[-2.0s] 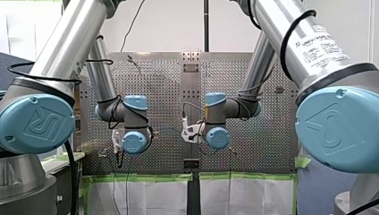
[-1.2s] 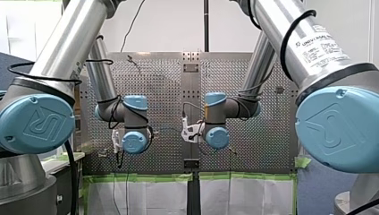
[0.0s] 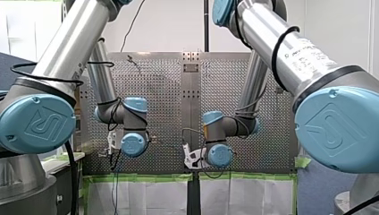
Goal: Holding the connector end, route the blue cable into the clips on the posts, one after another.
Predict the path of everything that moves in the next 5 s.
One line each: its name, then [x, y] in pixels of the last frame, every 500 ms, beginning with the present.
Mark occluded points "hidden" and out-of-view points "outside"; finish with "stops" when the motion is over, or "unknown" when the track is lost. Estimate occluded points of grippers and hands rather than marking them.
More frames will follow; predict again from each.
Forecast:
blue cable: [124, 166] [124, 159] [121, 148] [119, 140] [118, 134] [117, 131] [114, 128] [114, 125] [109, 123] [102, 120] [99, 119]
robot's left gripper: [145, 135] [143, 128] [139, 118] [138, 100] [134, 84] [133, 80] [133, 79] [129, 72] [126, 67] [121, 60] [116, 59]
robot's right gripper: [205, 156] [201, 138] [192, 110] [189, 95] [189, 96] [185, 95] [181, 85] [175, 81] [168, 72] [167, 61] [166, 62]

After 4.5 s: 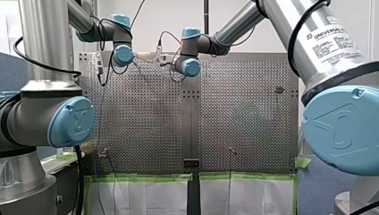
robot's right gripper: [167, 61] [166, 62] [164, 60] [164, 61] [164, 62] [167, 63] [170, 62] [172, 65] [175, 66] stops

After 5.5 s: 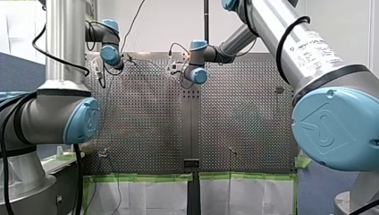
blue cable: [103, 121] [109, 121] [112, 121] [112, 120] stops
robot's left gripper: [121, 64] [118, 63] [123, 58] [128, 52] [130, 57] [128, 57] [127, 56] [127, 56] [134, 59] [139, 54] [145, 59]

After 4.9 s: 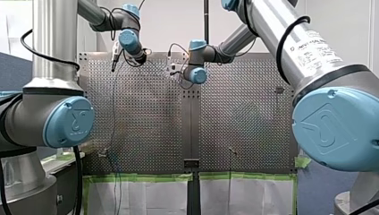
robot's left gripper: [144, 58] [145, 60] [143, 58] [143, 57] [143, 57] [142, 58] [142, 60] [142, 60] [148, 69] [156, 86] [162, 90]
robot's right gripper: [175, 69] [174, 69] [175, 69] [175, 69] [175, 69] [175, 69] [176, 69] [176, 70] [180, 76] [186, 89] [191, 100]

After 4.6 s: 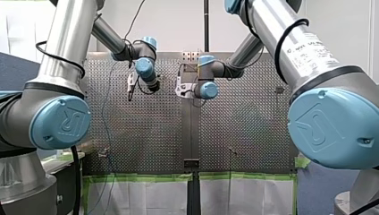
blue cable: [108, 117] [110, 116] [113, 115] [114, 113] [113, 112] [115, 110] [116, 107] [117, 105] [117, 104] stops
robot's left gripper: [157, 87] [162, 91] [166, 101] [169, 107] [175, 109] [183, 120] [189, 135] [192, 140] [196, 143] [202, 154] [210, 152]
robot's right gripper: [187, 92] [193, 102] [197, 111] [201, 116] [206, 125] [212, 133] [216, 142] [223, 150] [230, 160] [235, 158] [241, 158]

